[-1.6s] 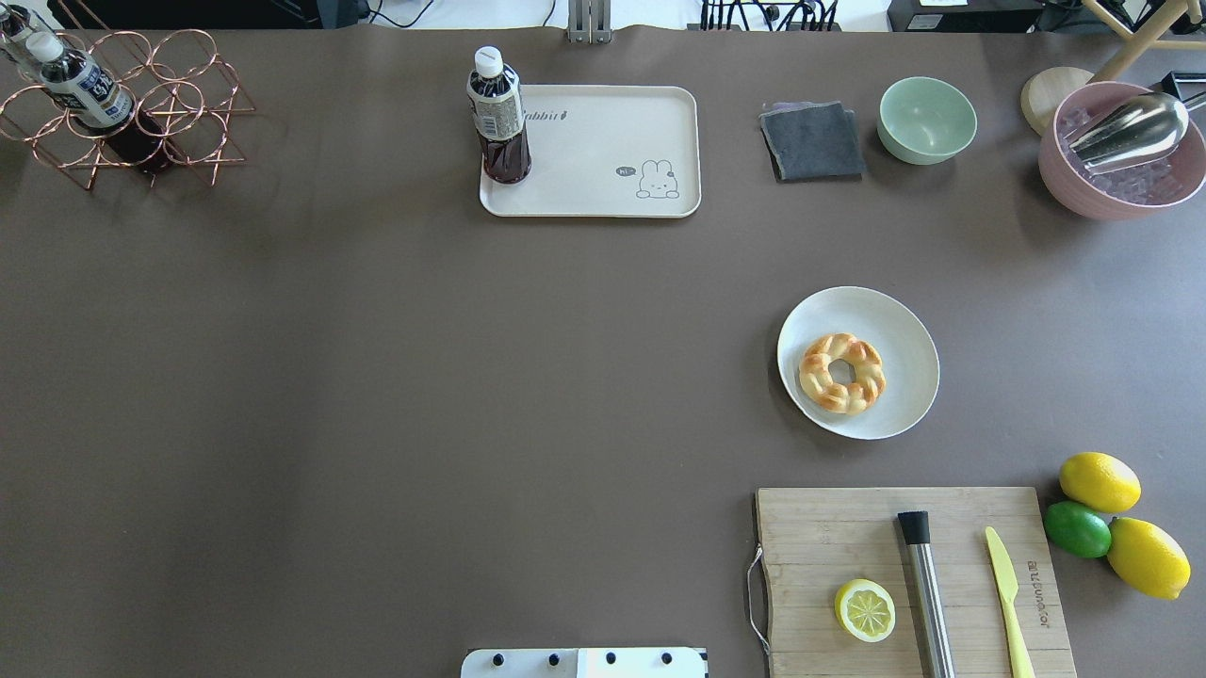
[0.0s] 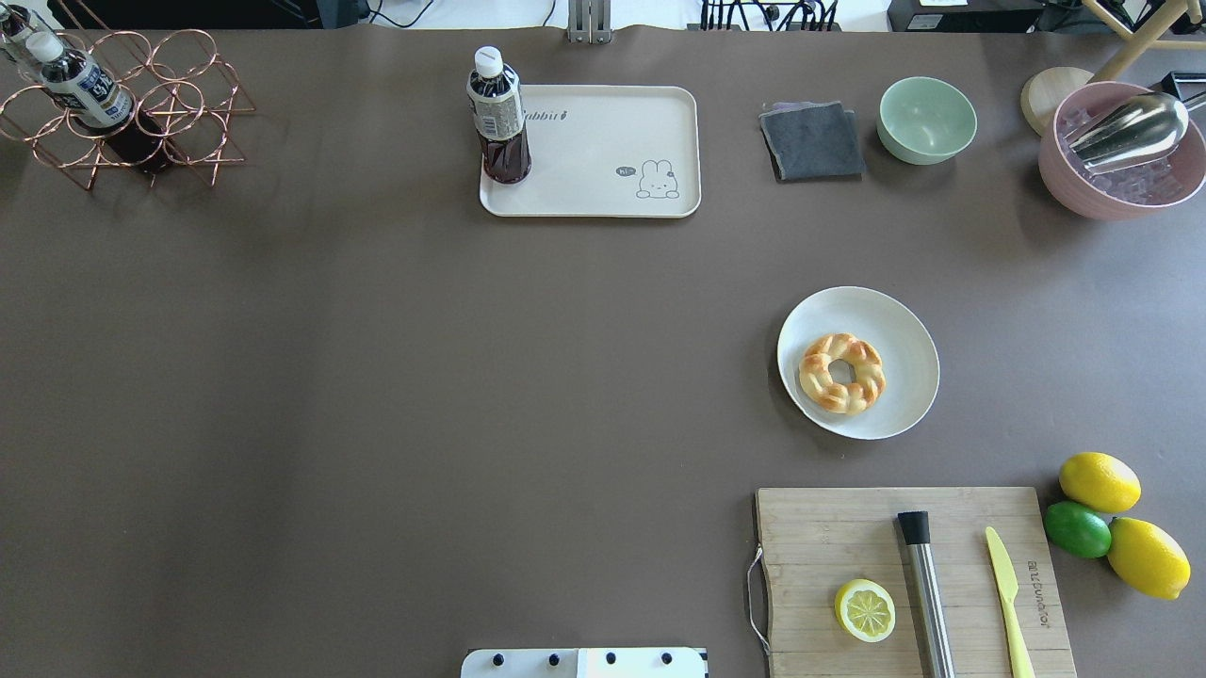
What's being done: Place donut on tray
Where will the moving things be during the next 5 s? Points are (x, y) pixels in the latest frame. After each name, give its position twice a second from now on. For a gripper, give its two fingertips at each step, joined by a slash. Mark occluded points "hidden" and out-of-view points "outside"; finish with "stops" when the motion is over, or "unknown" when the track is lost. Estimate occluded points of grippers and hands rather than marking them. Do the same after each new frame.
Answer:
black robot gripper: outside outside outside outside outside outside outside (1095, 274)/(1098, 286) (1024, 300)/(1028, 311) (958, 334)/(962, 345) (936, 352)/(939, 361)

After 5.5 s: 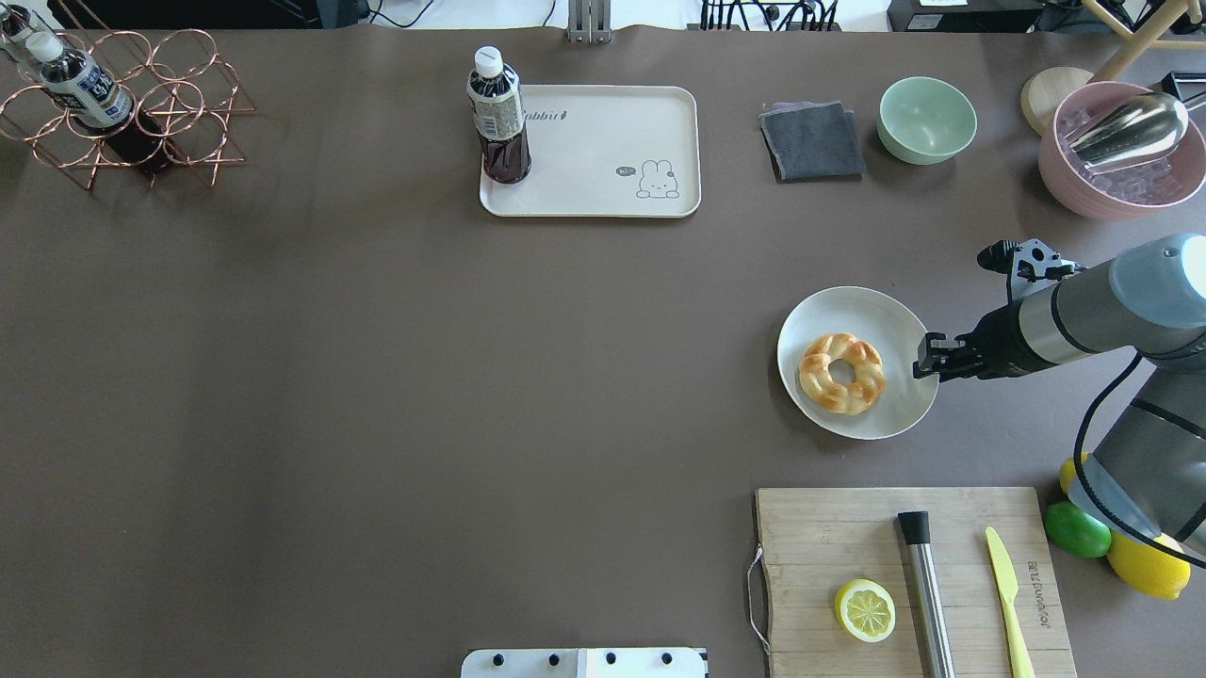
white round plate: (857, 363) (872, 321) (886, 279) (844, 218) (767, 171) (672, 135) (623, 124) (618, 137) stops
golden twisted donut: (842, 373) (855, 331) (868, 290) (825, 230) (750, 182) (657, 143) (607, 129) (598, 139) stops
black robot gripper: (914, 369)/(918, 377) (936, 332)/(941, 340) (959, 295)/(965, 303) (916, 238)/(921, 245) (834, 196)/(838, 203) (730, 164)/(735, 170) (668, 142)/(686, 158) (645, 129)/(686, 164) (636, 123)/(691, 169) (684, 111)/(744, 160) (869, 131)/(945, 160)

